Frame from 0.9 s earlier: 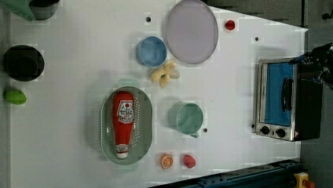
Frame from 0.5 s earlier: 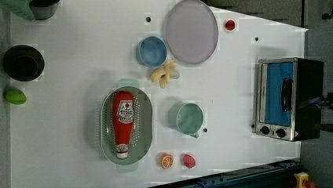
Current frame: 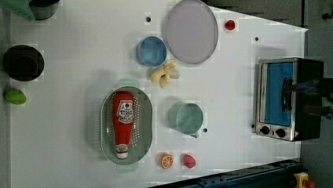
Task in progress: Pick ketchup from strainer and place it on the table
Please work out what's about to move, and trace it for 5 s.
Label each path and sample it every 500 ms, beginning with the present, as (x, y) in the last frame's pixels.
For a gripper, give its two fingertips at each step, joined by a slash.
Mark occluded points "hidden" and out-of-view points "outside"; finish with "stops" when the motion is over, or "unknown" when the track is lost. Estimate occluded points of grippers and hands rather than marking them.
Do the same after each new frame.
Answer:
red ketchup bottle: (123, 122) (123, 122) (123, 122) (123, 122) (123, 121) (121, 120) (125, 121) (143, 124) (175, 115) (229, 88) (250, 84)
black robot gripper: (288, 88)/(303, 110) (230, 101)/(243, 116) (172, 114)/(183, 123) (120, 125)/(130, 129) (113, 123)/(129, 126) (111, 121)/(126, 123) (117, 122)/(129, 124) (132, 124)/(144, 126) (164, 113)/(175, 115) (220, 83)/(230, 84) (243, 78)/(253, 78)

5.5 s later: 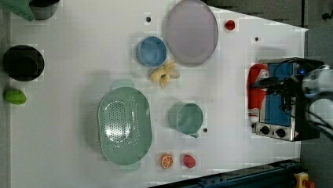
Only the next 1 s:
red ketchup bottle: (258, 91) (229, 92) (215, 99)
black robot gripper: (250, 86)/(260, 86) (223, 89)/(233, 89) (209, 95)/(221, 95)

